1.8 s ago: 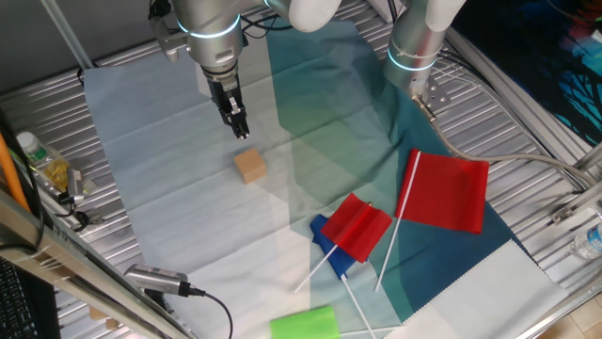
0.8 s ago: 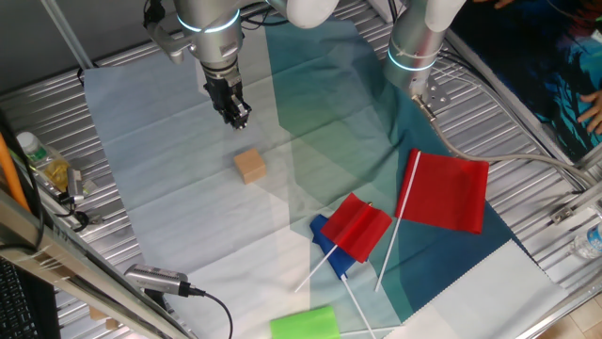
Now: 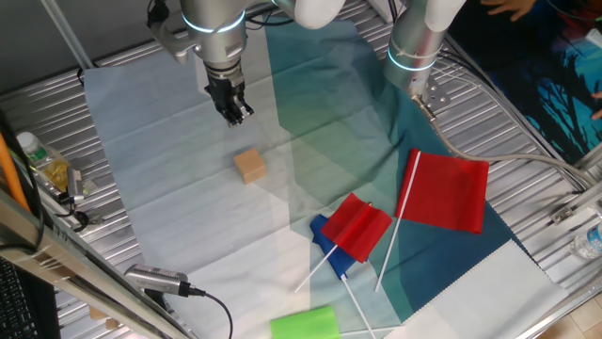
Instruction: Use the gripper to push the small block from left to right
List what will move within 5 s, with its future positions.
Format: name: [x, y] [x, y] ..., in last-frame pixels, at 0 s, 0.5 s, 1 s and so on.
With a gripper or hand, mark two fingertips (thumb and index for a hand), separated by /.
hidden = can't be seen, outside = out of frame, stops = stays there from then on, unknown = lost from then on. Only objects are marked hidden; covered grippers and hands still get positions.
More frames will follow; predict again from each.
human hand on the left: [512, 20]/[488, 13] [494, 22]/[471, 15] outside outside outside outside outside outside outside outside outside
human hand on the right: [594, 95]/[593, 118] [580, 104]/[583, 126] [585, 106]/[584, 126] [590, 108]/[585, 125] [594, 109]/[586, 125] outside outside outside outside outside outside

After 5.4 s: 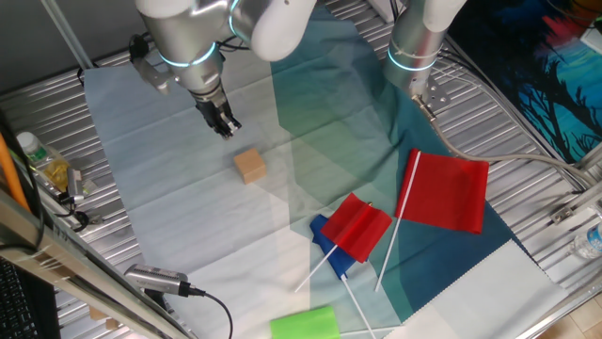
gripper: [227, 141]/[227, 141] [230, 148]/[230, 148] [235, 153]/[235, 153] [238, 158]/[238, 158] [238, 162]/[238, 162] stops

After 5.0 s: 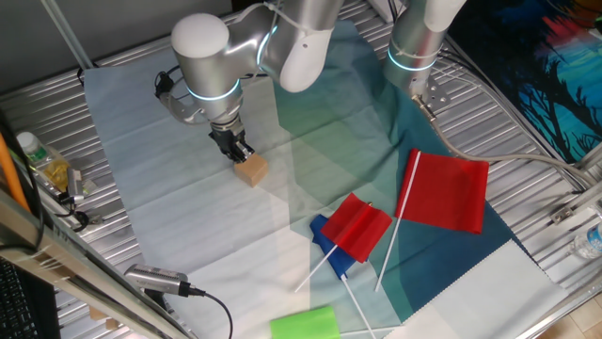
small wooden block: [251, 169] [252, 170] [252, 170] [261, 173] [268, 176] [269, 176] [270, 177] [270, 177] [270, 177] stops
gripper: [237, 166]/[237, 166] [237, 166]/[237, 166] [238, 166]/[238, 166] [249, 167]/[249, 167] [255, 169]/[255, 169] [253, 172]/[253, 172] [252, 169]/[252, 169] [252, 166]/[252, 166] [252, 166]/[252, 166] [254, 174]/[254, 174] [258, 175]/[258, 175]

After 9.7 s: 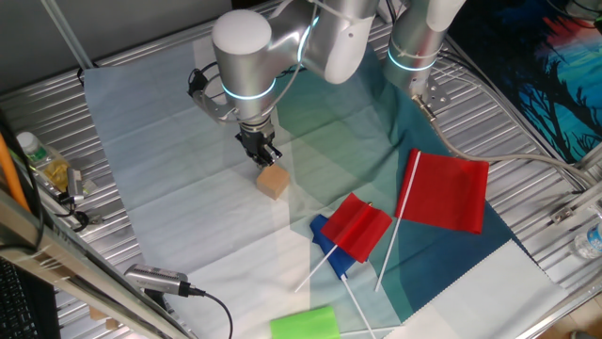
small wooden block: [273, 182] [273, 182] [273, 182] [273, 182] [273, 182] [273, 182] [274, 182] [277, 183] [279, 186] [285, 193] [291, 200]
gripper: [262, 169]/[262, 169] [261, 169]/[261, 169] [261, 170]/[261, 170] [261, 169]/[261, 169] [261, 169]/[261, 169] [261, 170]/[261, 170] [265, 170]/[265, 170] [268, 171]/[268, 171] [272, 175]/[272, 175] [277, 181]/[277, 181] [281, 188]/[281, 188]

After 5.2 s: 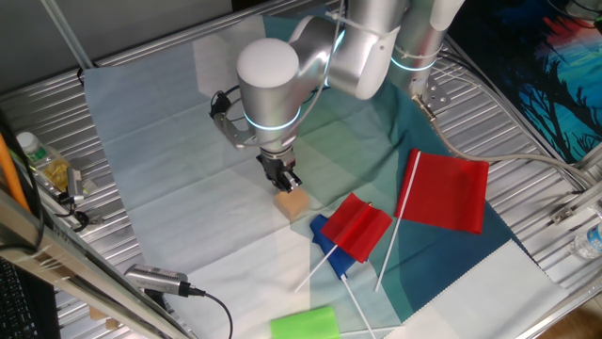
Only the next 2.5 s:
gripper: [281, 192]/[281, 192] [281, 195]/[281, 195] [280, 196]/[280, 196] [278, 195]/[278, 195] [266, 181]/[266, 181] [268, 177]/[268, 177]

